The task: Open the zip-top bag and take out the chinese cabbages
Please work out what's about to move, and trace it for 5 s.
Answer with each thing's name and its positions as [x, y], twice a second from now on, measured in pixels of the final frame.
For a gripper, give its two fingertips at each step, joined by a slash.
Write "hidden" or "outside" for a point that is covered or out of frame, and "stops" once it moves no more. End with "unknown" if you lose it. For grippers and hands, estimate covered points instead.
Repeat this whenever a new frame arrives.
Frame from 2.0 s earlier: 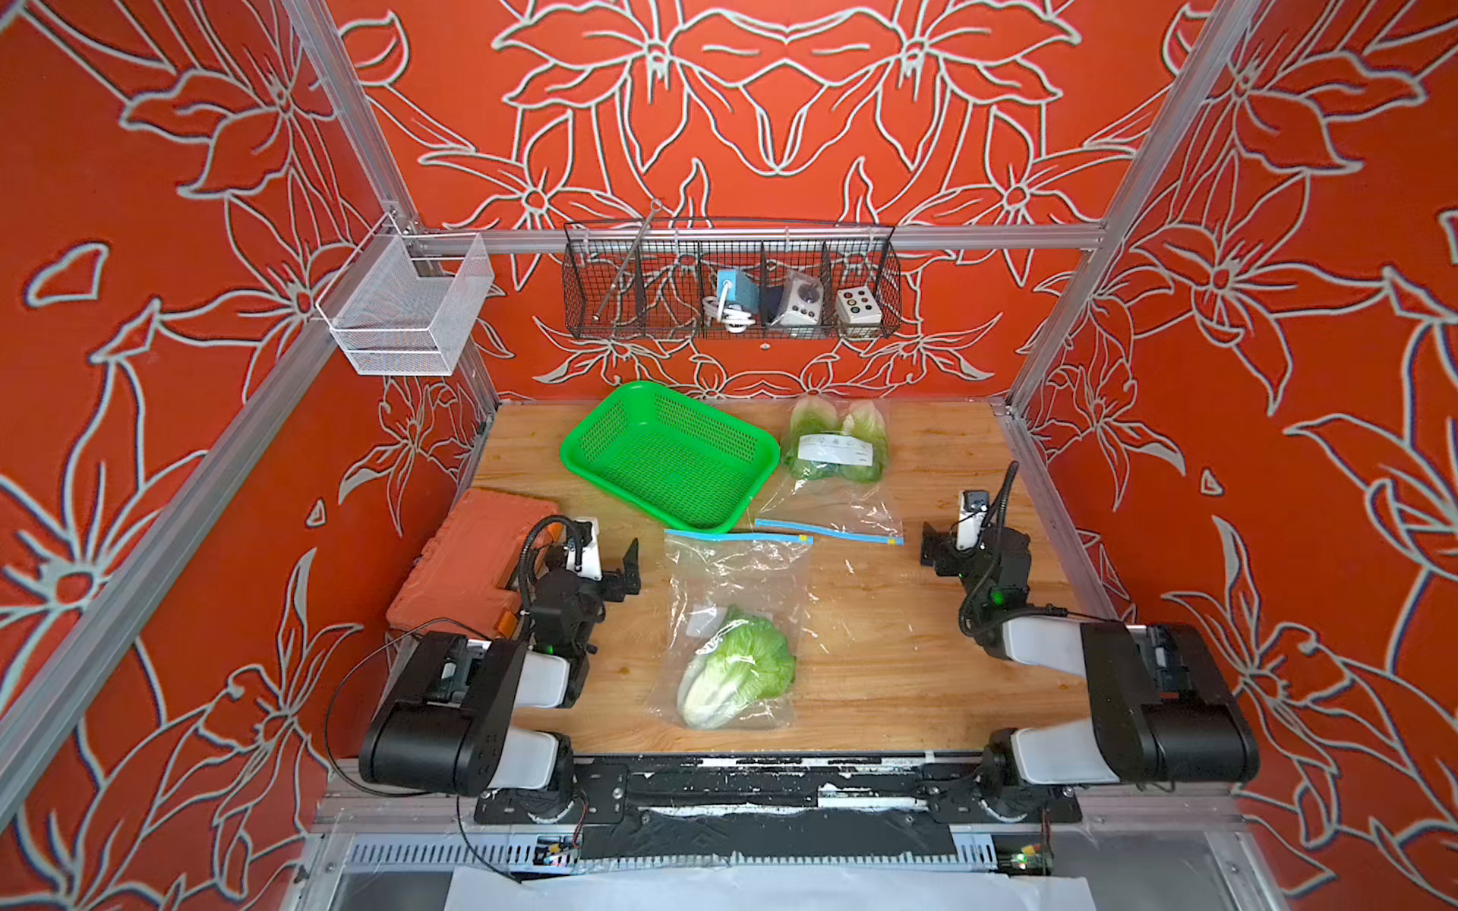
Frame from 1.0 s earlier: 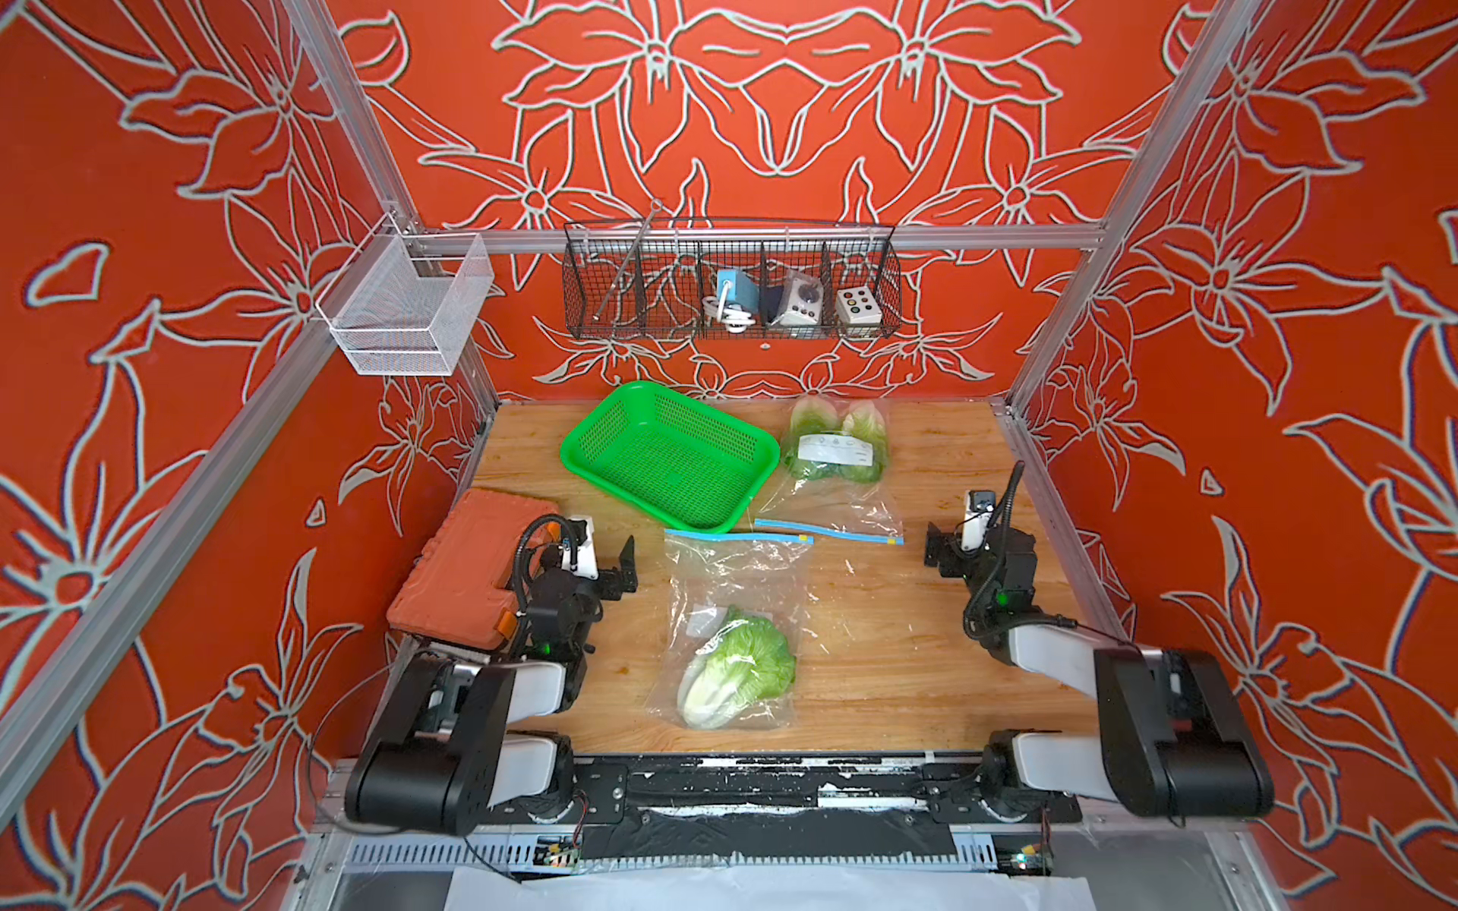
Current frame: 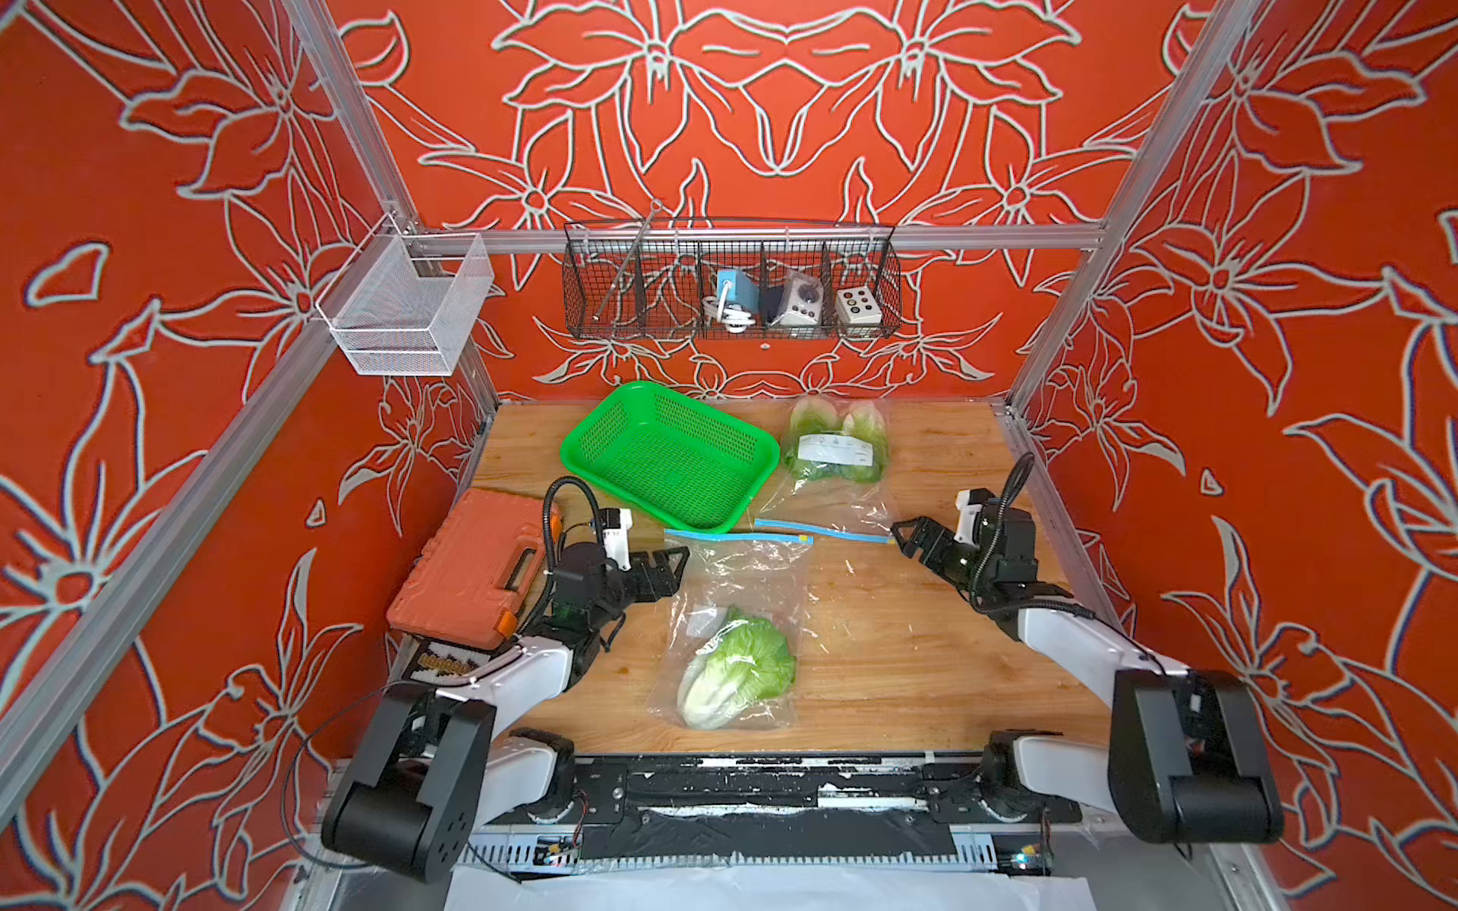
clear zip-top bag with yellow slider: [736, 631] [742, 629] [745, 627] [747, 604] [745, 585] [744, 583] [752, 578] [800, 558] [848, 547] stops
chinese cabbage: [738, 670] [741, 671] [743, 669] [738, 649] [731, 629] [729, 628] [738, 619] [783, 591] [825, 585] stops
labelled zip-top bag of cabbages: [831, 469] [830, 468] [851, 462] [895, 474] stops
robot's left gripper: [651, 556]/[687, 552] [692, 556]/[706, 555] [705, 553]/[705, 553] [708, 520]/[709, 520] [703, 509]/[704, 509] [703, 507]/[703, 507] [703, 506]/[703, 506] [667, 462]/[711, 467] [744, 468]/[774, 480] [753, 479]/[763, 482] [737, 445]/[752, 446]
robot's right gripper: [894, 526]/[928, 548] [879, 514]/[900, 534] [909, 478]/[909, 479] [970, 458]/[997, 481] [882, 492]/[913, 506] [836, 523]/[859, 533] [816, 526]/[816, 526] [890, 509]/[890, 509] [934, 519]/[934, 519] [931, 523]/[932, 523] [922, 525]/[922, 525]

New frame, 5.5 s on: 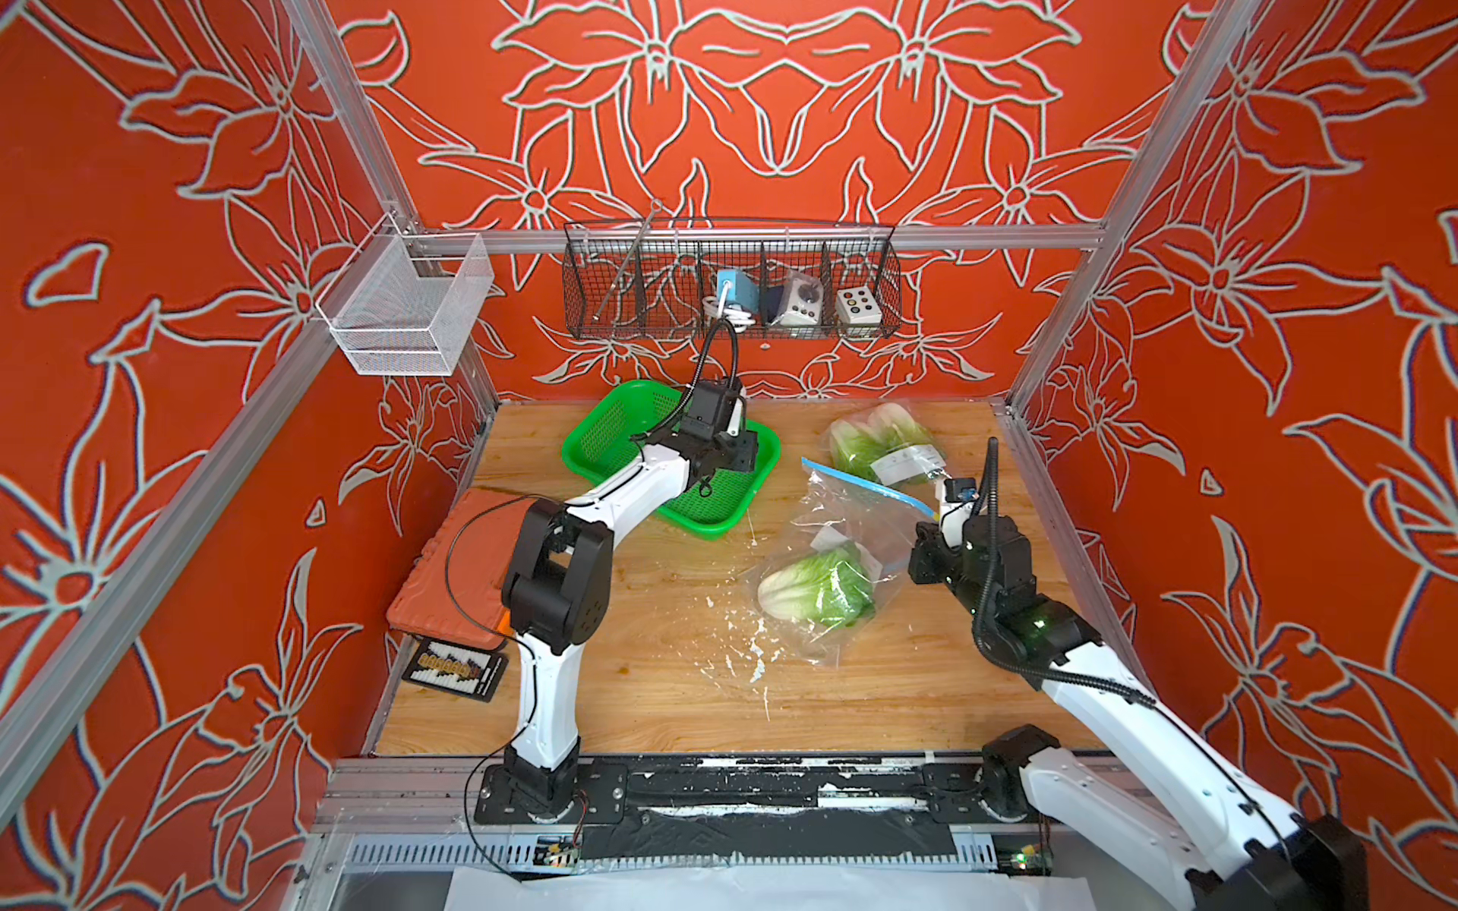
green plastic basket: [672, 458] [669, 456] [660, 451] [648, 440] [641, 441] stops
clear zip-top bag with yellow slider: [841, 558] [841, 556] [841, 556] [839, 559] [836, 560] [823, 556] [789, 547] [779, 551] stops
chinese cabbage: [818, 590] [818, 590] [818, 590] [816, 592] [815, 592] [810, 588] [795, 576] stops
robot's left gripper: [733, 444]/[758, 447] [757, 468]/[774, 473] [757, 463]/[764, 465] [749, 434]/[755, 435] [740, 439]/[746, 439] [717, 443]/[753, 444] [669, 392]/[727, 393] [747, 428]/[786, 466] [801, 465]/[816, 503] [819, 475]/[826, 494] [810, 487]/[820, 512]
robot's right gripper: [919, 525]/[919, 525] [920, 524]/[920, 524] [919, 524]/[919, 524] [915, 525]/[916, 525] [914, 526]/[914, 526] [901, 519]/[901, 519] [830, 471]/[831, 471] [814, 491]/[814, 491] [811, 512]/[811, 512] stops

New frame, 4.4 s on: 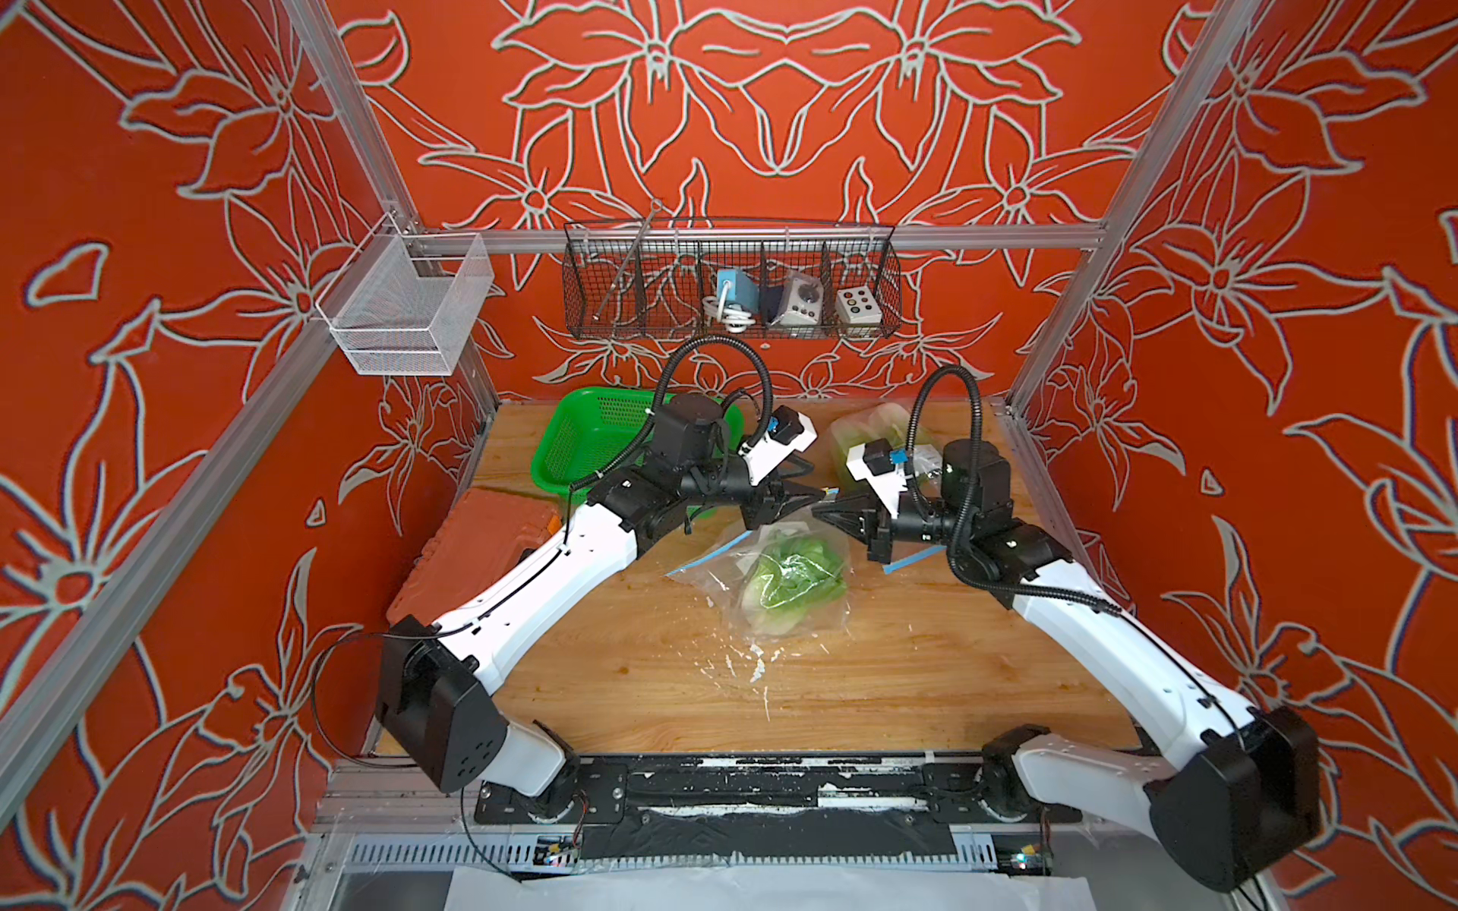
robot's left gripper: [815, 473]/[824, 496] [812, 484]/[823, 512] [803, 497]/[803, 498] [802, 498]/[802, 499] [801, 498]/[802, 499] [796, 485]/[807, 516] [808, 482]/[815, 509] [822, 487]/[825, 503] [823, 495]/[824, 498] [819, 494]/[819, 494] [792, 492]/[793, 493]
robot's right gripper: [812, 513]/[812, 513] [816, 506]/[816, 506] [814, 512]/[819, 497] [813, 497]/[820, 483] [816, 496]/[818, 492] [817, 498]/[817, 497] [815, 506]/[815, 506] [815, 509]/[815, 509] [817, 506]/[817, 506] [820, 498]/[820, 498] [835, 479]/[835, 479]

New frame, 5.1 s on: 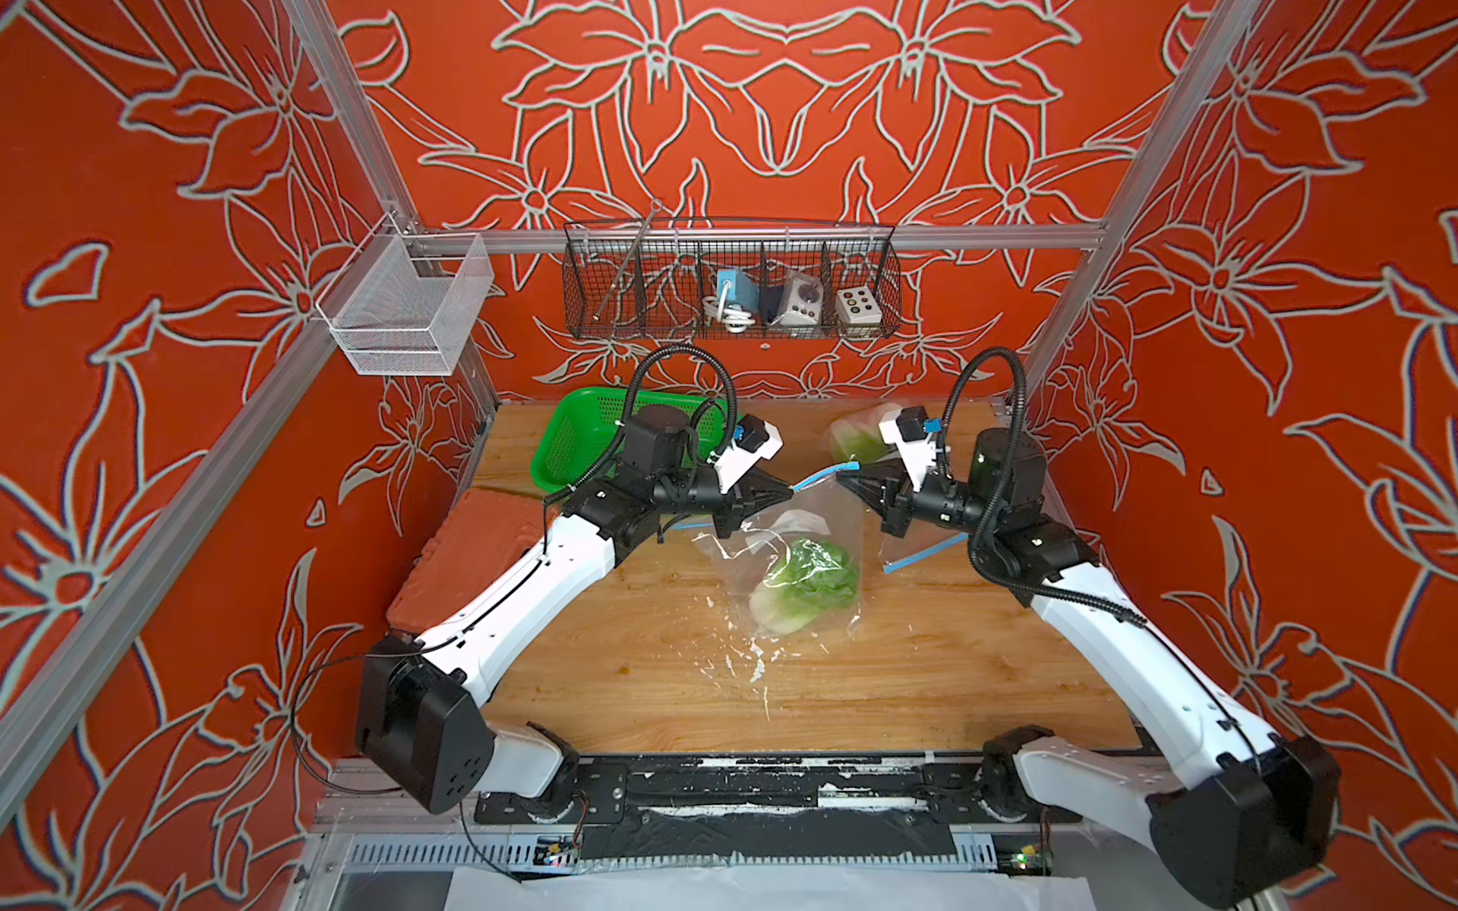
clear zip-top bag with yellow slider: [788, 549] [817, 511] [829, 498] [827, 496] [831, 492] [831, 492] [831, 492] [834, 493] [836, 496] [834, 499] [853, 503]
chinese cabbage: [804, 583] [830, 536] [841, 520] [841, 522] [841, 522] [841, 522] [841, 522] [841, 522] [841, 522] [838, 526] [853, 537]
robot's left gripper: [790, 493]/[790, 494] [770, 500]/[770, 501] [749, 520]/[750, 521] [748, 527]/[749, 527] [758, 517]/[759, 518] [762, 519]/[763, 521] [763, 522]/[764, 523] [763, 522]/[764, 523] [764, 495]/[794, 530] [804, 469]/[829, 483] [823, 477]/[823, 477]
robot's right gripper: [839, 474]/[840, 474] [872, 423]/[872, 423] [872, 419]/[873, 418] [868, 419]/[883, 411] [881, 435]/[909, 440] [826, 454]/[851, 460] [823, 450]/[849, 459] [838, 461]/[838, 462] [837, 463]/[837, 463] [838, 475]/[838, 475] [890, 463]/[890, 463]

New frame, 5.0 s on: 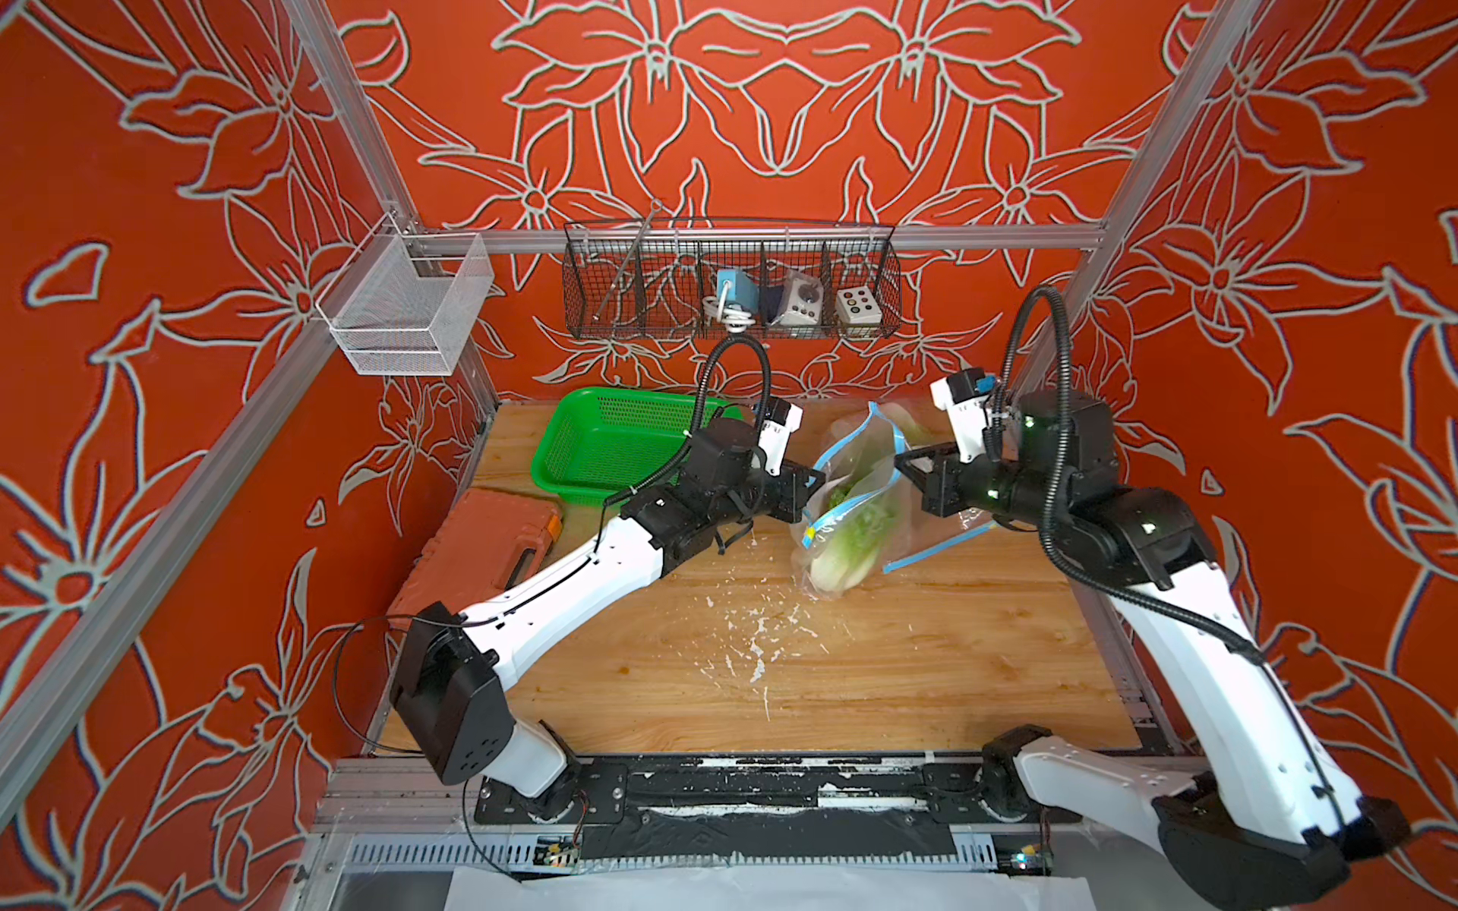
clear zip-top bag with yellow slider: [854, 503] [830, 553] [820, 572] [820, 572] [816, 576] [816, 583] [809, 608] stops
chinese cabbage: [854, 537] [849, 580] [843, 599] [841, 599] [838, 599] [834, 601] stops
robot's left gripper: [824, 478]/[825, 478] [771, 536]/[772, 536] [715, 513]/[768, 518] [767, 525]/[779, 525] [784, 551]/[786, 550] [789, 566]/[793, 565] [771, 604]/[775, 602] [777, 601]/[789, 596] [783, 608]/[800, 598] [788, 611]/[811, 596] [796, 604]/[808, 594]
robot's right gripper: [895, 461]/[896, 461] [840, 505]/[840, 505] [798, 521]/[798, 520] [795, 521]/[795, 521] [791, 521]/[791, 521] [778, 525]/[779, 524] [852, 549]/[878, 549] [871, 580]/[884, 588] [869, 584]/[869, 584] [850, 589]/[850, 589] [841, 592]/[841, 592]

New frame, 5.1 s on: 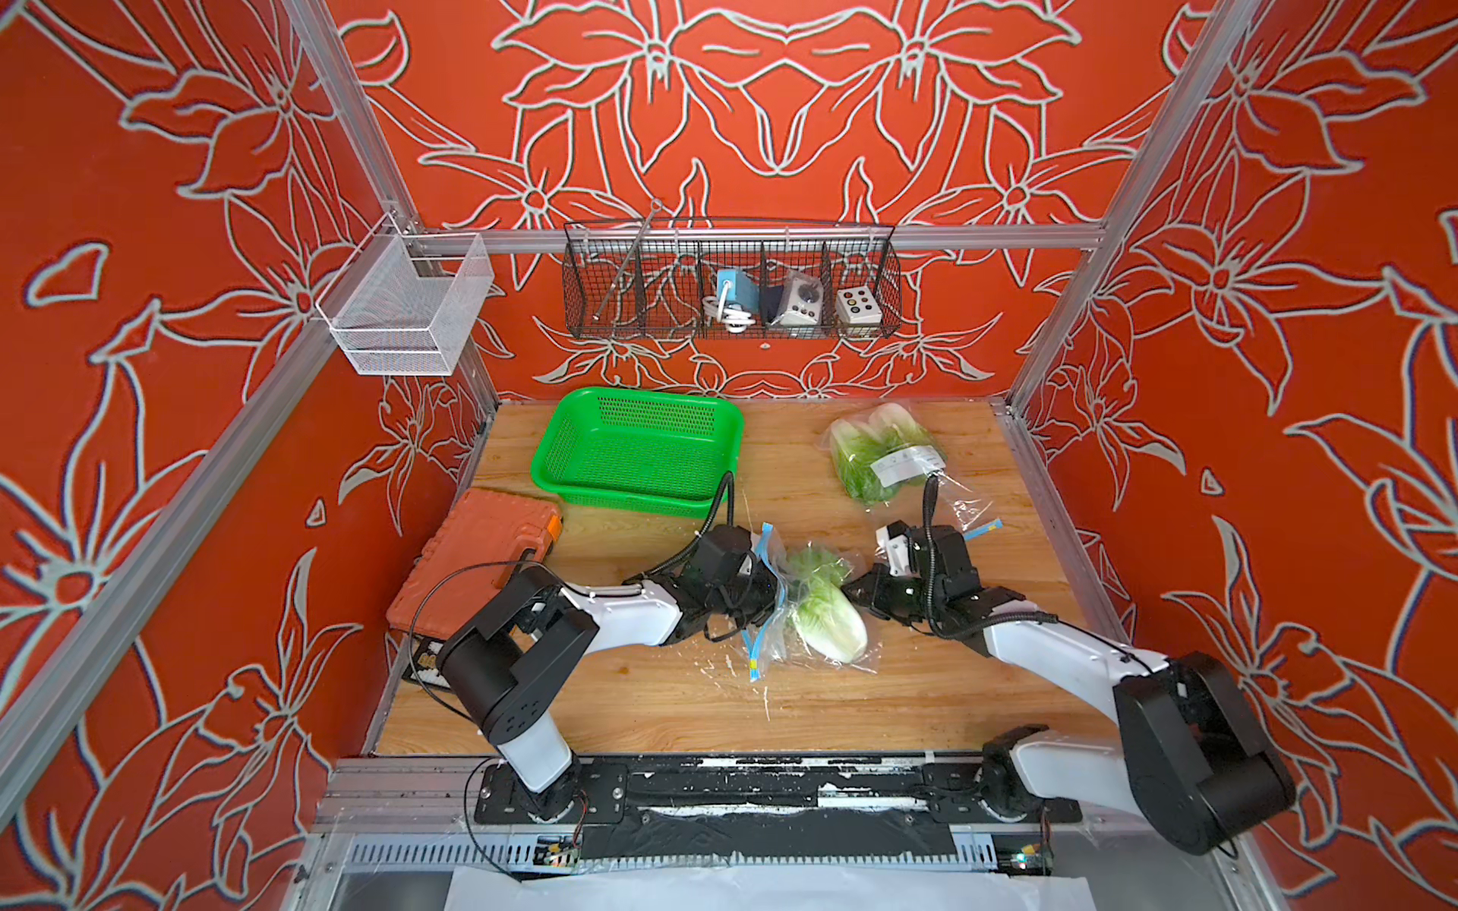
clear zip-top bag with yellow slider: [811, 604] [806, 601] [807, 601] [806, 602] [794, 604] [788, 606] [790, 601] [798, 589] [819, 584] [824, 572] [829, 574]
chinese cabbage: [825, 606] [823, 604] [826, 609] [827, 615] [815, 616] [809, 619] [805, 613] [795, 597] [782, 583] [763, 548] [745, 526]
robot's left gripper: [795, 604]/[808, 592] [788, 597]/[809, 576] [801, 599]/[819, 582] [808, 592]/[812, 589] [795, 590]/[797, 588] [793, 594]/[795, 592] [787, 585]/[788, 583] [769, 579]/[773, 575] [757, 568]/[759, 567] [744, 545]/[744, 545] [712, 514]/[712, 514]
robot's right gripper: [841, 593]/[841, 593] [843, 593]/[844, 593] [842, 597]/[842, 597] [864, 587]/[864, 587] [864, 572]/[895, 592] [857, 565]/[871, 587] [879, 570]/[879, 570] [894, 565]/[894, 565] [916, 568]/[916, 568] stops

